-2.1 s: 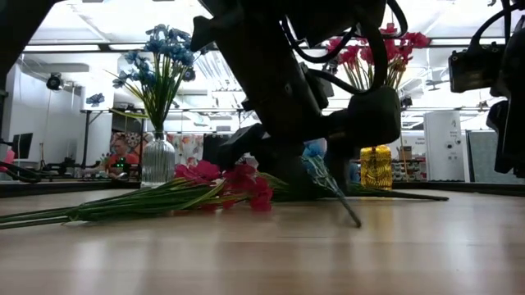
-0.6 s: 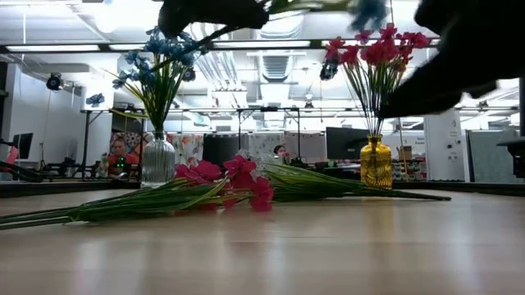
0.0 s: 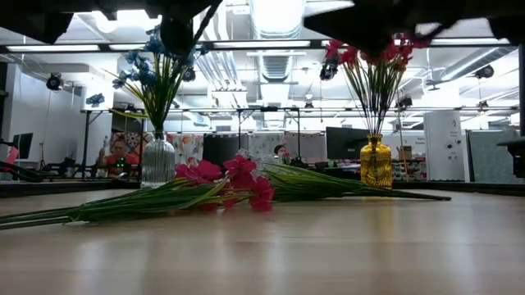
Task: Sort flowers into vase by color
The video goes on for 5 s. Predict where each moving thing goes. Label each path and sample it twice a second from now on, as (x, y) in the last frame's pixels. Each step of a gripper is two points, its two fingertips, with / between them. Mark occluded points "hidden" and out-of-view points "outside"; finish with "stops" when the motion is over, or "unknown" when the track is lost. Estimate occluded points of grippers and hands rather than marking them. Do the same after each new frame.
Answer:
blue artificial flower bunch: (215, 7) (217, 11) (219, 16) (240, 13) (255, 19) (257, 22) (255, 20) (210, 12) (165, 12) (171, 34) (173, 45)
robot's left gripper: outside outside outside (248, 4)/outside outside outside outside outside outside (173, 23)/(173, 23) (176, 35)/(176, 35)
robot's right gripper: outside/(301, 24) outside outside outside outside outside outside/(273, 3) outside/(293, 11) outside/(291, 16) (283, 2)/(287, 28) (282, 10)/(286, 33)

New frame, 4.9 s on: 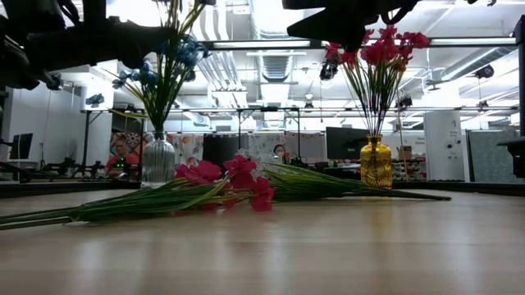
blue artificial flower bunch: (173, 43) (175, 52) (174, 55) (169, 54) (172, 57) (180, 63) (180, 60) (181, 64) (177, 59) (164, 20) (156, 10)
robot's left gripper: (175, 30)/(175, 30) (175, 39)/(175, 39) (173, 41)/(173, 41) (165, 44)/(165, 44) (172, 41)/(172, 41) (179, 47)/(179, 47) (183, 40)/(183, 40) (182, 47)/(182, 47) (177, 42)/(177, 42) (163, 7)/(163, 7) outside
robot's right gripper: (282, 9)/(286, 33) (282, 11)/(287, 34) (283, 12)/(287, 35) (282, 14)/(287, 37) (281, 16)/(286, 38) (282, 19)/(287, 41) (282, 20)/(287, 41) (282, 20)/(287, 41) (282, 20)/(287, 42) (283, 22)/(288, 43) (277, 21)/(283, 41)

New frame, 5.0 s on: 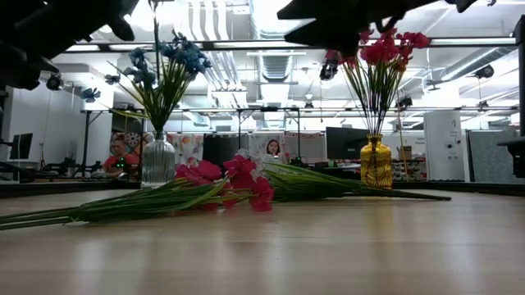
blue artificial flower bunch: (156, 10) (166, 8) (187, 9) (204, 10) (217, 11) (230, 12) (225, 13) (224, 12) (192, 15) (166, 23) (166, 48)
robot's left gripper: outside outside outside outside outside (217, 14)/outside (229, 7)/outside (230, 3)/(230, 2) (198, 7)/(199, 7) (166, 34)/(166, 34) (168, 57)/(168, 57)
robot's right gripper: (277, 21)/(283, 41) (233, 2)/(244, 24) outside/(202, 8) (195, 13)/(195, 13) (217, 30)/(217, 30) (232, 30)/(233, 30) (222, 26)/(222, 26) (221, 28)/(224, 30) (245, 11)/(254, 20) outside outside

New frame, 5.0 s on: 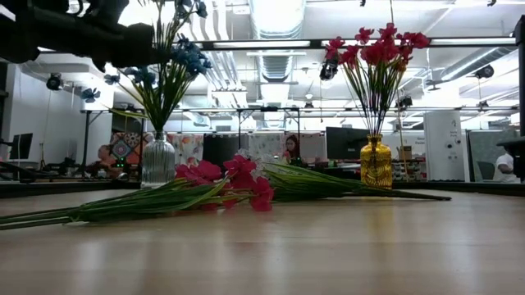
blue artificial flower bunch: (166, 48) (166, 54) (166, 60) (167, 68) (169, 74) (171, 76) (174, 78) (174, 79) (166, 77) (165, 77) (162, 76)
clear ribbed glass vase: (158, 161) (158, 161) (158, 161) (158, 161) (158, 161) (159, 161) (160, 161) (161, 161) (153, 161) (152, 161) (147, 161)
robot's left gripper: (168, 57)/(168, 57) (166, 66)/(166, 66) (166, 76)/(166, 76) (165, 88)/(165, 88) (167, 99)/(167, 99) (169, 111)/(169, 111) (169, 107)/(172, 108) (169, 106)/(177, 108) (162, 109)/(169, 113) (162, 108)/(169, 111) (156, 108)/(161, 113)

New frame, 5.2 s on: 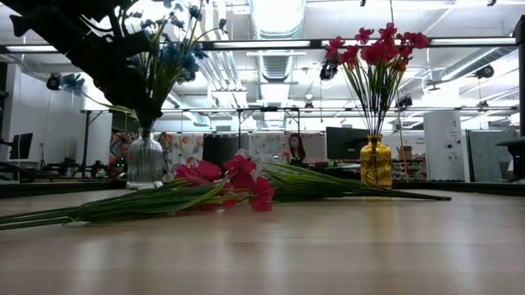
blue artificial flower bunch: (160, 75) (160, 75) (156, 72) (147, 66) (139, 63) (137, 63) (127, 61) (102, 55) (99, 58) (96, 61) (95, 61)
clear ribbed glass vase: (145, 161) (145, 161) (142, 161) (140, 161) (140, 161) (140, 161) (134, 162) (117, 162) stops
blue artificial flower bunch: (153, 87) (153, 87) (151, 86) (146, 85) (144, 85) (144, 85) (138, 85) (122, 84) stops
robot's left gripper: (156, 107)/(161, 114) (155, 100)/(161, 105) (147, 95)/(150, 97) (144, 79)/(146, 78) (143, 86)/(143, 83) (126, 97)/(125, 95) (97, 103)/(92, 92) (101, 63)/(99, 44) (90, 72)/(86, 52) (87, 77)/(80, 59) (80, 74)/(69, 51)

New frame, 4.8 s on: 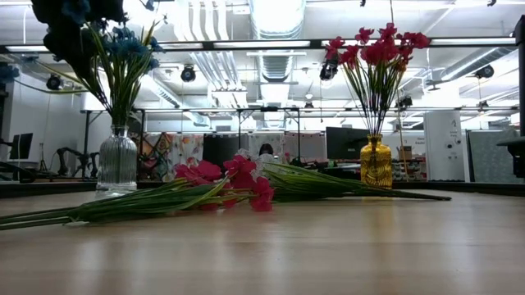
blue artificial flower bunch: (95, 61) (94, 61) (91, 59) (84, 55) (80, 54) (76, 53) (66, 54) (60, 55) (60, 56) (57, 55) (39, 55)
clear ribbed glass vase: (118, 162) (118, 162) (118, 162) (117, 162) (116, 162) (116, 162) (114, 162) (113, 162) (113, 162) (113, 162) (107, 161)
blue artificial flower bunch: (123, 84) (124, 84) (123, 84) (123, 84) (122, 84) (122, 84) (119, 83) (117, 83) (116, 83) (116, 83) (99, 80)
robot's left gripper: (85, 77)/(77, 58) (81, 77)/(71, 53) (67, 70)/(46, 31) (80, 51)/(57, 10) (79, 42)/outside (79, 32)/outside (55, 27)/outside (44, 36)/outside (52, 44)/(41, 1) (44, 45)/(44, 2) (2, 15)/outside
robot's right gripper: outside outside outside outside/(296, 5) (279, 19)/(285, 25) (277, 29)/(282, 34) (277, 29)/(283, 35) (277, 29)/(283, 35) (280, 33)/(286, 39) stops

